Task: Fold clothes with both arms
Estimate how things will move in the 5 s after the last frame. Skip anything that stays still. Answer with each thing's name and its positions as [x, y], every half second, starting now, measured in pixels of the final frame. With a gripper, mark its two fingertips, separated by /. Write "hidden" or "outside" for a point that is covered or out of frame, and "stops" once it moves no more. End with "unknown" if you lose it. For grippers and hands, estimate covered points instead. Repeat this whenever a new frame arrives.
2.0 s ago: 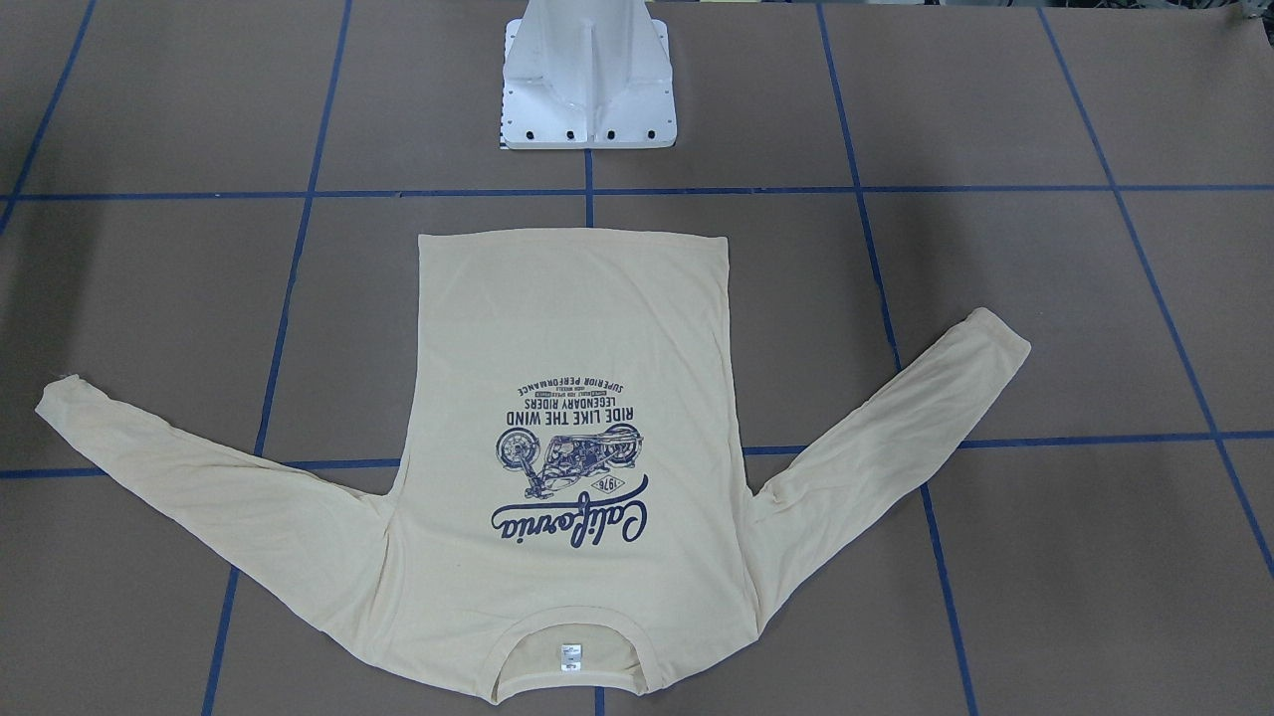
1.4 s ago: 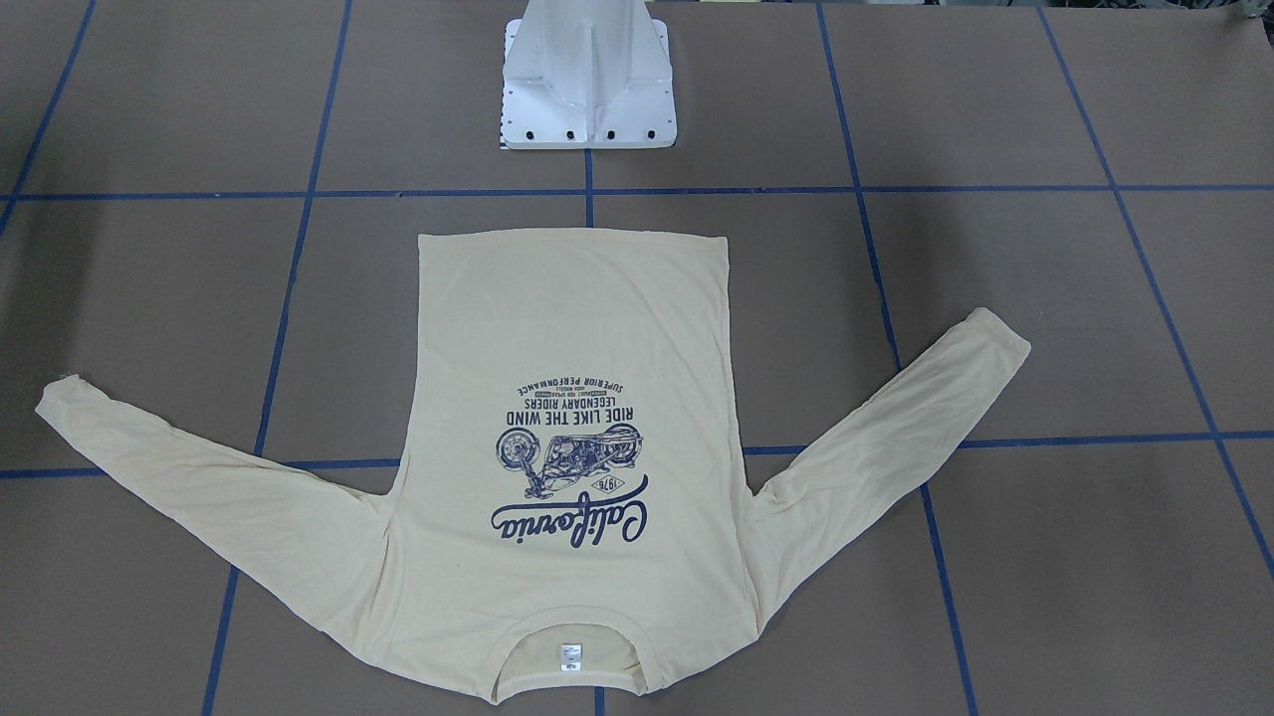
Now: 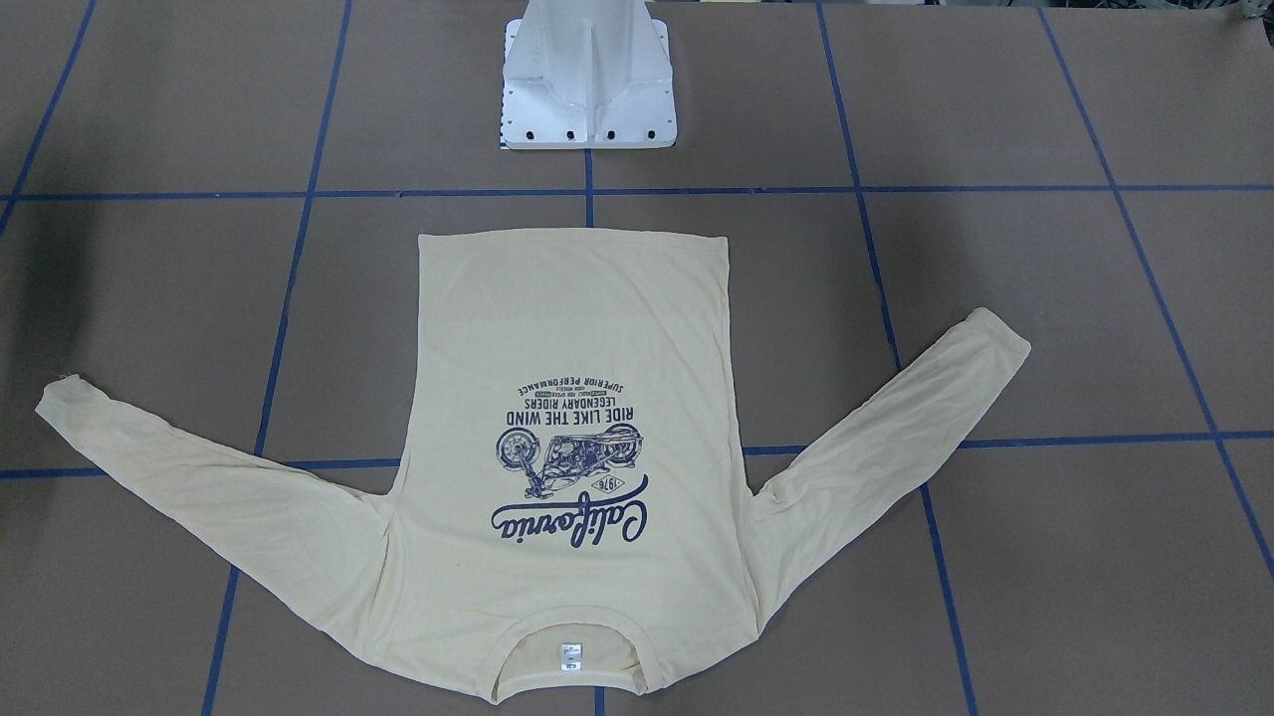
robot's right gripper: outside [48, 386]/outside [77, 393]/[1, 412] [85, 400]/[17, 417] [84, 400]/[26, 415] [82, 399]/[27, 412] [75, 403]/[43, 411] [66, 408]/[62, 409] [66, 403]/[63, 404] [45, 419]/[41, 421] [155, 434]/[151, 437]

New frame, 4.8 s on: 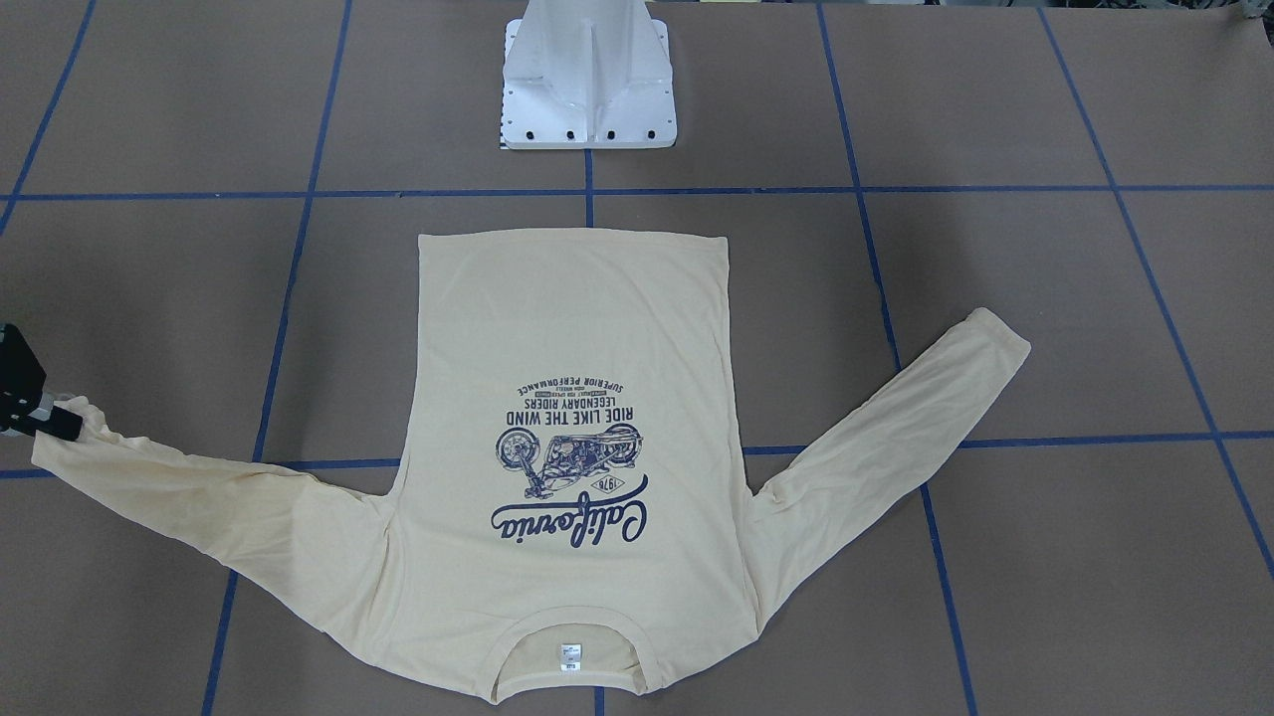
cream long-sleeve printed shirt: [561, 475] [580, 475] [598, 474] [609, 474] stops
robot's left gripper: outside outside outside outside outside outside outside outside/[1251, 373] [1136, 348]/[1075, 353] [1026, 324]/[971, 336] [1026, 324]/[972, 337]
robot's right gripper: [79, 432]/[75, 434] [259, 425]/[255, 429] [511, 434]/[507, 437] [582, 492]/[577, 495] [663, 498]/[660, 501] [747, 471]/[713, 493] [776, 453]/[697, 496] [707, 438]/[619, 468] [527, 408]/[434, 427] [318, 379]/[214, 388] [227, 354]/[123, 363]

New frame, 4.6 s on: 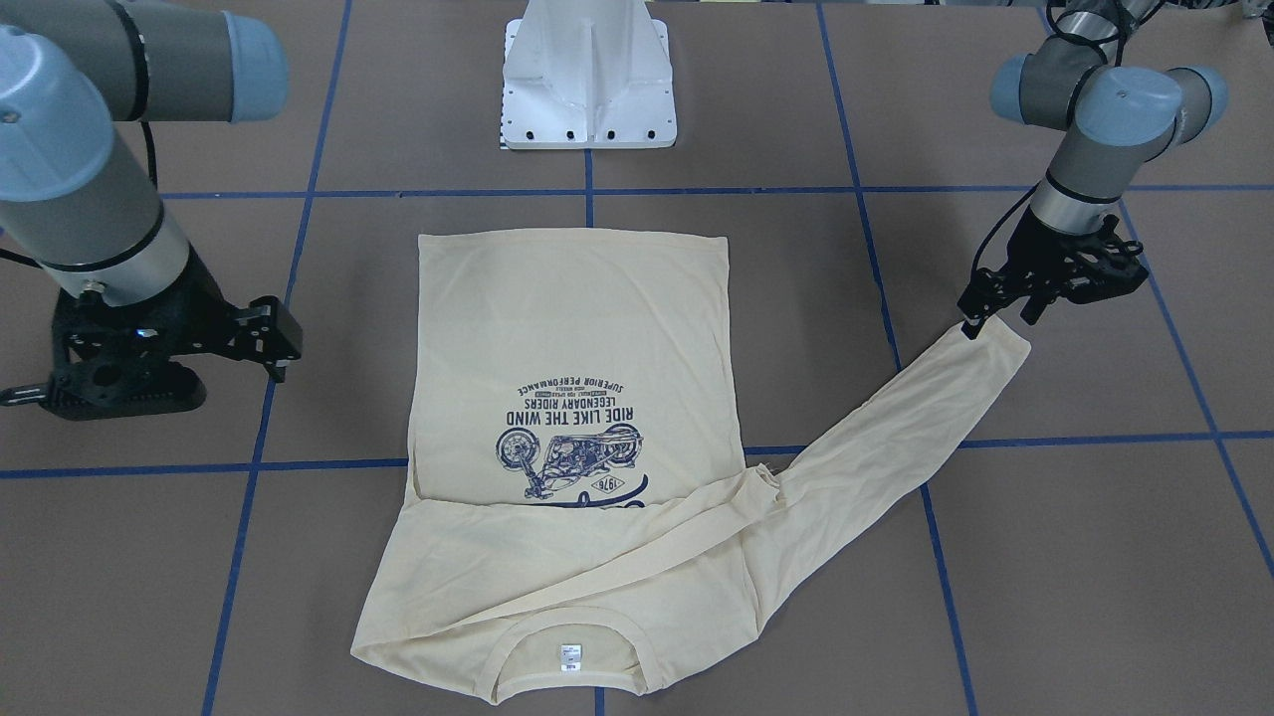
robot's left gripper: [1023, 323]/[968, 336] [1027, 324]/[973, 338] [1030, 327]/[979, 341] [1028, 331]/[983, 343] [1018, 336]/[990, 344] [1015, 337]/[991, 344] [1007, 339]/[995, 342] [995, 340]/[995, 340] [975, 324]/[975, 324] [985, 318]/[984, 318] [904, 298]/[904, 298]
robot's right gripper: [282, 374]/[177, 383] [224, 351]/[120, 360] [219, 349]/[115, 358] [219, 350]/[115, 359] [219, 350]/[116, 359] [219, 349]/[116, 359] [219, 349]/[115, 359] [217, 349]/[113, 358] [189, 344]/[85, 353] [115, 338]/[8, 349] [67, 298]/outside

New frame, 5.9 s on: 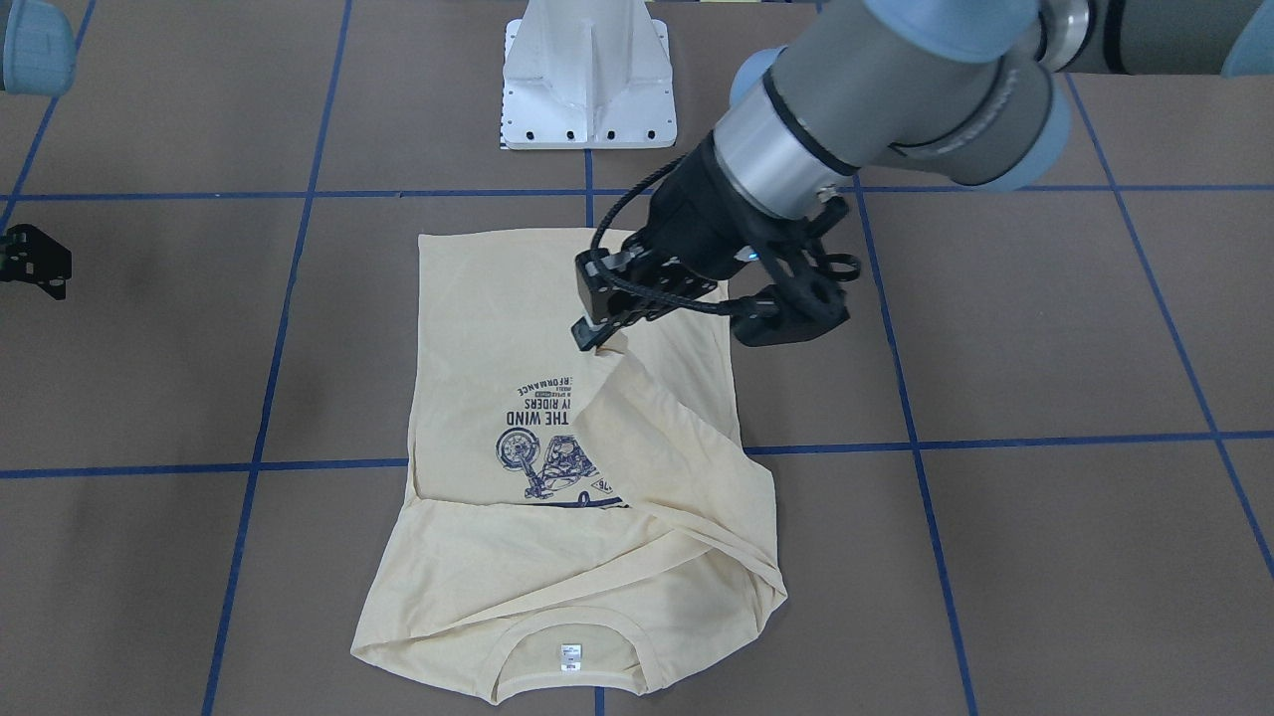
robot's left gripper: [587, 341]/[587, 341] [513, 380]/[512, 380] [506, 400]/[506, 400] [486, 387]/[483, 387] [499, 383]/[443, 380] [567, 355]/[501, 347] [692, 305]/[628, 296] [739, 271]/[672, 257] [739, 267]/[672, 252] stops
robot's right gripper: [59, 292]/outside [60, 293]/outside [59, 300]/outside [61, 304]/outside [78, 303]/outside [120, 312]/[30, 330] [284, 298]/[206, 314] [414, 268]/[349, 277] [449, 248]/[386, 257] [454, 245]/[401, 252] [454, 244]/[410, 250]

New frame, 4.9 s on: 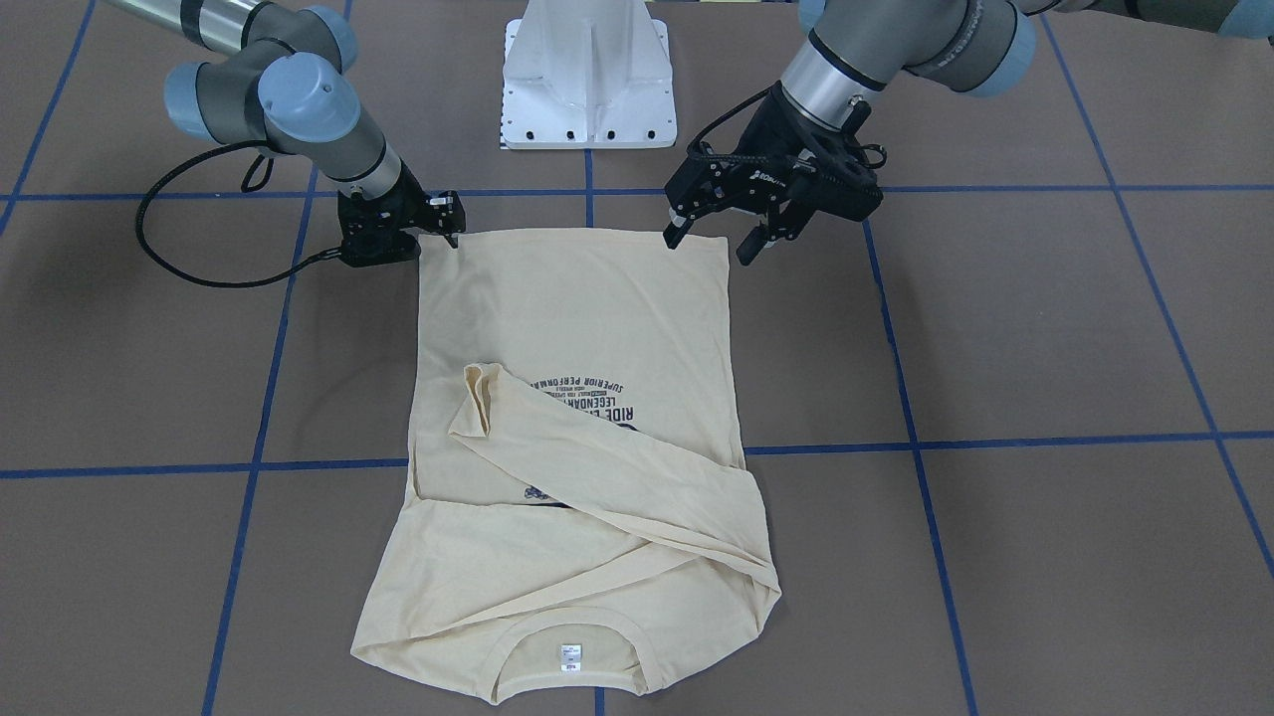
robot's left gripper: [738, 262]/[670, 245] [738, 261]/[671, 244] [738, 261]/[670, 245] [743, 261]/[677, 248] [735, 244]/[677, 241] [743, 235]/[692, 236] [746, 242]/[700, 245] [737, 246]/[705, 247] [729, 247]/[707, 248] [718, 247]/[713, 247] [711, 237]/[710, 237]
robot's right gripper: [455, 243]/[408, 250] [447, 246]/[418, 250] [436, 246]/[435, 246] stops

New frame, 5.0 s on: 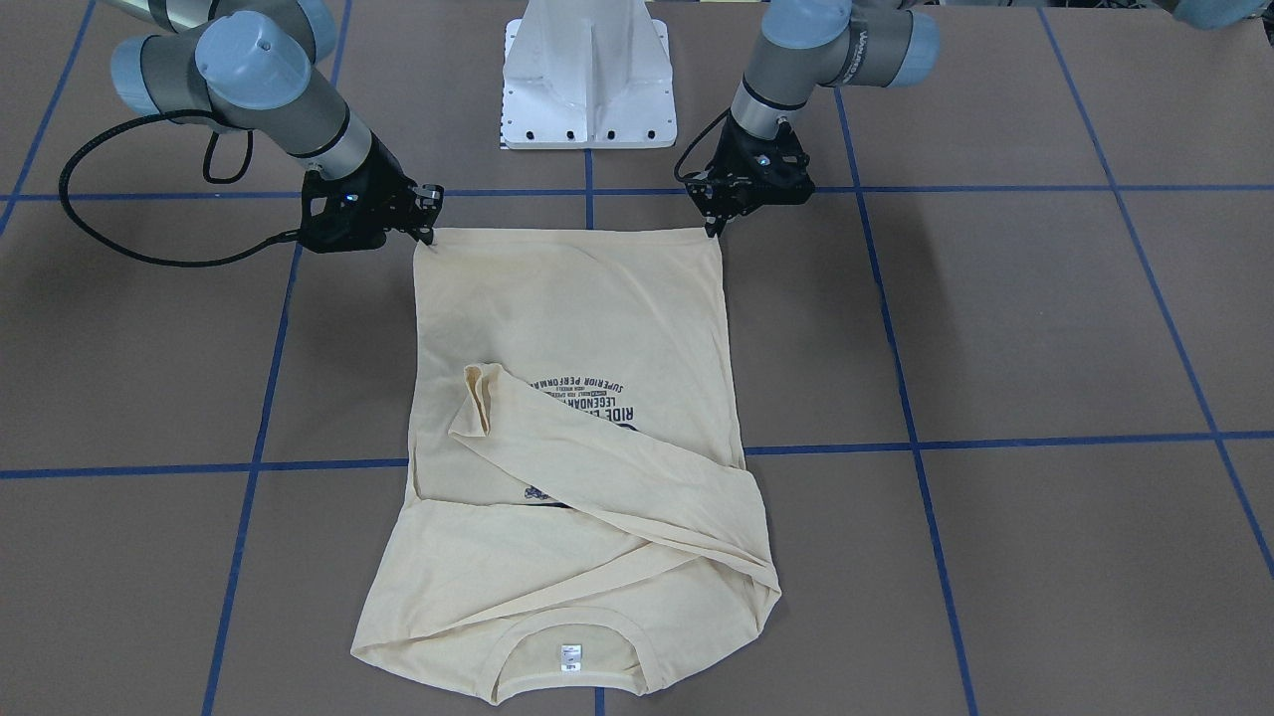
cream long-sleeve printed shirt: [569, 475] [565, 437] [560, 399] [559, 390] [561, 410] [561, 427] [560, 443] [559, 459] stops
robot's left gripper: [711, 235]/[710, 235] [717, 205]/[716, 205] [713, 146]/[712, 145] [693, 120]/[692, 120] [718, 171]/[718, 171] [745, 285]/[744, 285] [766, 378]/[765, 378] [760, 421]/[759, 421] [746, 446]/[745, 446] [744, 464]/[743, 464] [740, 471]/[739, 471]
robot's right gripper: [429, 239]/[427, 239] [402, 211]/[401, 211] [393, 156]/[391, 156] [387, 164]/[386, 164] [388, 239]/[387, 239] [370, 346]/[368, 346] [359, 432]/[357, 432] [379, 477]/[378, 476] [402, 479]/[401, 479] [409, 479]/[408, 478] [403, 497]/[402, 497]

